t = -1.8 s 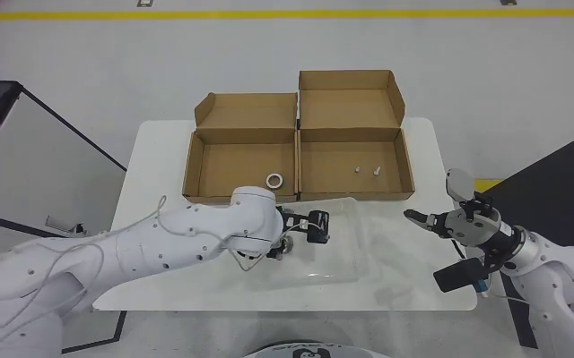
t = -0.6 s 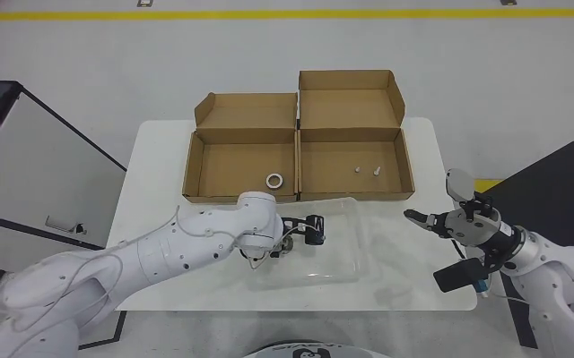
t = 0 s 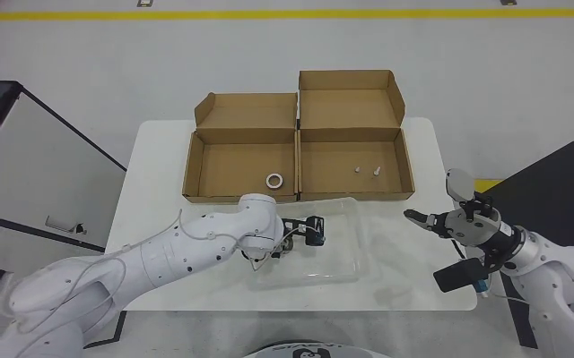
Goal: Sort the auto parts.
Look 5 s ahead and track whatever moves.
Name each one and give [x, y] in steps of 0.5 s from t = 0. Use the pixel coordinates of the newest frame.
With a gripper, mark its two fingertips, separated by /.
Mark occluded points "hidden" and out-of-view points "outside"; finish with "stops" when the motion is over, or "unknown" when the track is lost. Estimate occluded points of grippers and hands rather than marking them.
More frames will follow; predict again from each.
metal flange hub: [283, 244] [283, 243] [289, 230] [287, 217] [279, 206] [271, 200] [258, 197] [250, 190] [239, 184] [224, 180] [209, 177]
left gripper: [282, 248]/[283, 239] [283, 247]/[284, 238] [288, 234]/[289, 224] [287, 222]/[287, 211] [278, 212]/[278, 199] [270, 208]/[270, 192] [256, 206]/[256, 188] [248, 201]/[246, 181] [236, 198]/[234, 175] [221, 195]/[218, 172] [206, 193]/[202, 168]

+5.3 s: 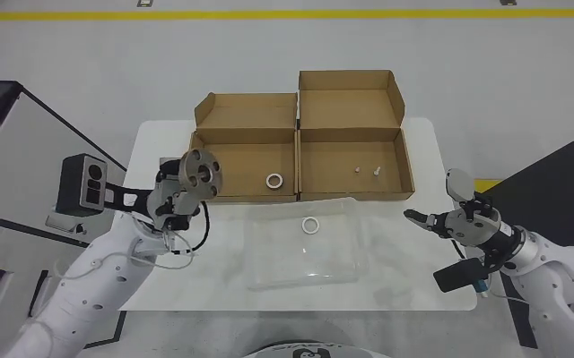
metal flange hub: [200, 175] [156, 171] [141, 172] [147, 173] [148, 172] [144, 170] [137, 169] [140, 166] [160, 143] [192, 95] [219, 91]
left gripper: [196, 192]/[192, 166] [153, 192]/[154, 165] [138, 192]/[141, 166] [143, 192]/[147, 166] [143, 192]/[148, 166] [140, 190]/[144, 164] [133, 189]/[138, 163] [136, 186]/[141, 160] [157, 162]/[157, 137] [192, 111]/[181, 90] [221, 103]/[208, 85]

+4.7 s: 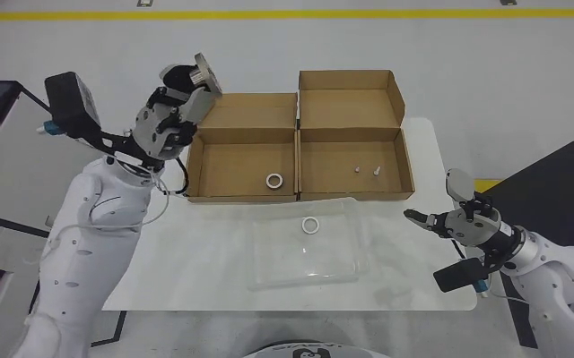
metal flange hub: [205, 76] [229, 100] [253, 124] [243, 135] [233, 145] [225, 155] [222, 162] [220, 170] stops
left gripper: [206, 91]/[191, 71] [230, 111]/[219, 95] [254, 132]/[247, 119] [244, 141]/[238, 130] [235, 150]/[229, 141] [226, 159]/[221, 151] [223, 166]/[218, 158] [222, 173]/[216, 165] [233, 176]/[219, 159] [253, 173]/[233, 146] [277, 198]/[261, 152]

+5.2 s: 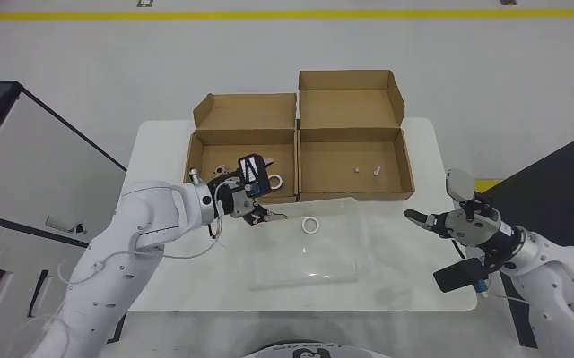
left gripper: [287, 217]/[274, 160] [300, 243]/[288, 197] [305, 248]/[294, 205] [309, 248]/[299, 206] [316, 248]/[309, 208] [323, 258]/[318, 216] [325, 253]/[318, 216] [320, 245]/[316, 217] [319, 242]/[315, 218] [317, 241]/[314, 220] [315, 248]/[312, 228]

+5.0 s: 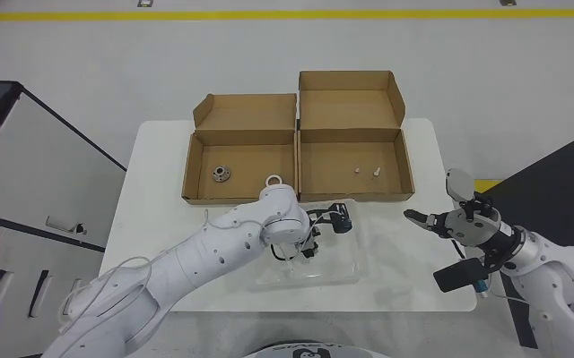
white plastic ring: hidden hidden hidden [309, 240] [308, 240] [307, 241] [315, 231] [323, 221] [323, 211] [311, 202] [301, 196]
left gripper: [315, 248]/[312, 228] [316, 247]/[312, 228] [313, 246]/[310, 229] [310, 244]/[308, 229] [309, 245]/[307, 230] [308, 246]/[306, 232] [315, 232]/[315, 219] [321, 219]/[324, 207] [320, 207]/[324, 196] [306, 198]/[313, 186] [295, 193]/[304, 179]

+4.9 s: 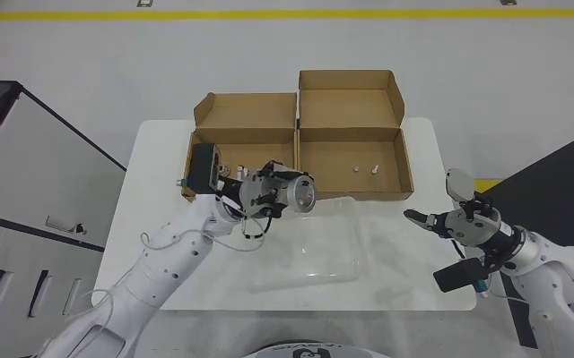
white plastic ring: [301, 194] [301, 204] [300, 213] [300, 213] [270, 211] [231, 204] [252, 196] [225, 185] [246, 181] [187, 166] [193, 161]
left gripper: [295, 192]/[303, 178] [295, 198]/[308, 183] [294, 205]/[312, 189] [294, 205]/[312, 189] [266, 204]/[277, 183] [231, 199]/[230, 175] [247, 192]/[257, 169] [225, 181]/[224, 158] [243, 176]/[247, 151] [191, 162]/[183, 137] [197, 158]/[189, 132]

